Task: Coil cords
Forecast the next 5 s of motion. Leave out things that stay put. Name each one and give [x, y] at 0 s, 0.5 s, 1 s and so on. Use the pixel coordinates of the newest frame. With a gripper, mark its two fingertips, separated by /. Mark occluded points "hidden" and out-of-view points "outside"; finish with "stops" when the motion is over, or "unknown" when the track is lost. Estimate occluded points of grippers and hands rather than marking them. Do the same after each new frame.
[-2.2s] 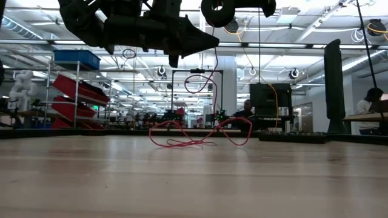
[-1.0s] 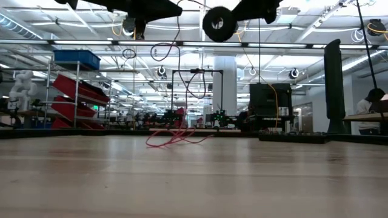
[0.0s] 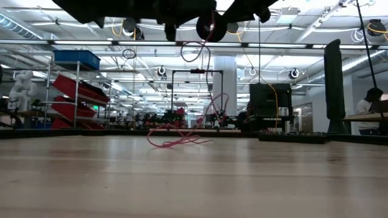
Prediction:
red cord: [195, 101] [200, 113] [202, 122] [201, 124] stops
black spool: [212, 26] [213, 18] [218, 8] [219, 10] [218, 6] stops
robot's left gripper: [217, 7]/[217, 7] [229, 31]/[229, 31] [218, 63]/[219, 61] [185, 52]/[186, 45] [175, 36]/[176, 28] [189, 28]/[189, 18] [197, 40]/[199, 33] [198, 45]/[200, 38] [198, 45]/[200, 39] [198, 45]/[198, 45] [196, 48]/[196, 48]
robot's right gripper: [221, 21]/[221, 21] [222, 18]/[222, 18] [228, 2]/[228, 2] [229, 3]/[229, 3] [228, 0]/[228, 0] stops

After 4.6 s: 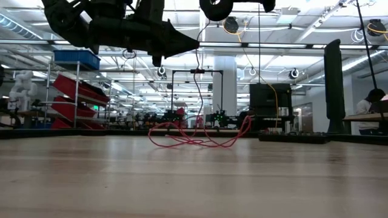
red cord: [199, 124] [198, 123] [189, 111] [185, 102] [194, 108] [197, 119] [197, 120] stops
black spool: [216, 5] [217, 7] [217, 11] [214, 17] [200, 25] [199, 18] [203, 14] [206, 10] [209, 8] stops
robot's left gripper: [198, 46]/[198, 45] [193, 46]/[193, 46] [173, 10]/[173, 10] outside outside [207, 38]/[207, 38] [183, 59]/[184, 54] [176, 22]/[177, 13] [194, 31]/[196, 22] [199, 28]/[199, 17] [205, 33]/[207, 24]
robot's right gripper: outside [227, 1]/[227, 1] [228, 5]/[228, 5] [226, 11]/[226, 11] [209, 24]/[209, 24] [210, 12]/[210, 12] [221, 3]/[221, 3] [218, 3]/[218, 3] stops

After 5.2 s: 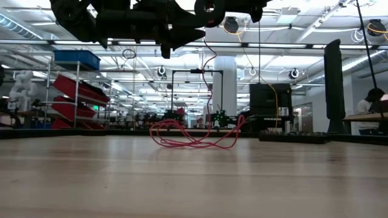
red cord: [199, 123] [199, 123] [198, 123] [198, 123] [194, 121] [189, 118] [190, 117] [194, 118] [200, 120] stops
black spool: [210, 11] [210, 10] [211, 11] [212, 13] [214, 16] [216, 22] [211, 28] [203, 30] [203, 27] [210, 18] [217, 10]
robot's left gripper: [205, 33]/[207, 24] [205, 35]/[207, 26] [206, 33]/[206, 30] [204, 41]/[204, 41] [191, 38]/[191, 38] [176, 18]/[176, 18] outside outside [226, 24]/[226, 24] [220, 55]/[220, 55] [190, 71]/[190, 68]
robot's right gripper: [219, 7]/[219, 7] [219, 7]/[219, 7] [218, 5]/[218, 5] [219, 6]/[219, 6] [224, 16]/[224, 16] [224, 18]/[224, 18] [221, 25]/[221, 25] [211, 26]/[211, 26] [211, 23]/[211, 23] [215, 14]/[215, 14] [226, 5]/[226, 5]

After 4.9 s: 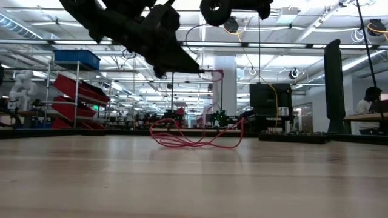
red cord: [199, 123] [207, 123] [209, 122] [208, 122] [208, 122] [208, 122] [207, 121] [207, 122] [205, 122] [199, 120] [196, 117]
black spool: [216, 10] [222, 10] [224, 8] [222, 4] [221, 2] [221, 1] [220, 0] [220, 0] [222, 1] [227, 6] [226, 11]
robot's left gripper: [196, 71]/[196, 69] [163, 37]/[164, 34] [178, 12]/[177, 7] [202, 32]/[202, 18] [214, 43]/[219, 30] [219, 43]/[224, 32] [220, 42]/[224, 32] [221, 39]/[223, 37] [211, 52]/[211, 52] [196, 37]/[196, 37] [183, 13]/[183, 13]
robot's right gripper: [224, 6]/[224, 6] [229, 7]/[229, 7] outside outside outside outside outside outside outside outside [233, 1]/[233, 1]

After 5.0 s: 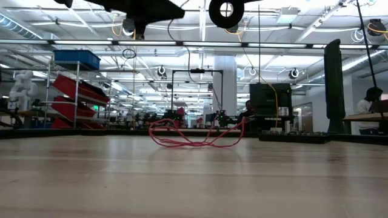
red cord: [196, 117] [198, 116] [201, 117] [204, 120] [204, 124] [194, 124] [189, 122] [191, 122] stops
black spool: [226, 10] [222, 15] [219, 17] [217, 13] [217, 8] [222, 0] [225, 1] [225, 2] [224, 2] [225, 3] [226, 5]
robot's left gripper: [183, 15]/[184, 15] outside outside [224, 25]/[224, 25] [213, 68]/[213, 68] [186, 82]/[186, 82] [164, 71]/[163, 67] [181, 51]/[181, 45] [200, 44]/[204, 39] [206, 31]/[209, 28] [204, 34]/[204, 33]
robot's right gripper: [233, 1]/[233, 1] [232, 6]/[232, 6] [226, 8]/[226, 8] [225, 3]/[225, 3] outside outside outside outside outside outside outside

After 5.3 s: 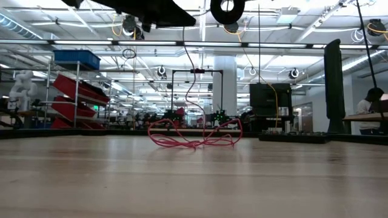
red cord: [193, 121] [195, 118] [196, 121] [194, 122] [191, 123] [186, 119] [182, 116] [188, 117] [193, 122] [196, 122] [199, 123]
black spool: [227, 7] [222, 24] [211, 16] [212, 8] [215, 6] [220, 14] [223, 22] [223, 31] [221, 30] [222, 23] [222, 16]
robot's left gripper: [194, 22]/[194, 22] outside [206, 1]/[206, 1] [200, 61]/[200, 61] [169, 62]/[169, 62] [149, 25]/[149, 25] outside outside outside [208, 81]/[208, 81] [181, 84]/[182, 82]
robot's right gripper: outside [229, 18]/[229, 18] [218, 1]/[218, 1] outside outside [231, 3]/[231, 3] [231, 13]/[231, 13] [230, 22]/[230, 22] [229, 21]/[229, 21] [226, 17]/[226, 17] [233, 3]/[233, 3]

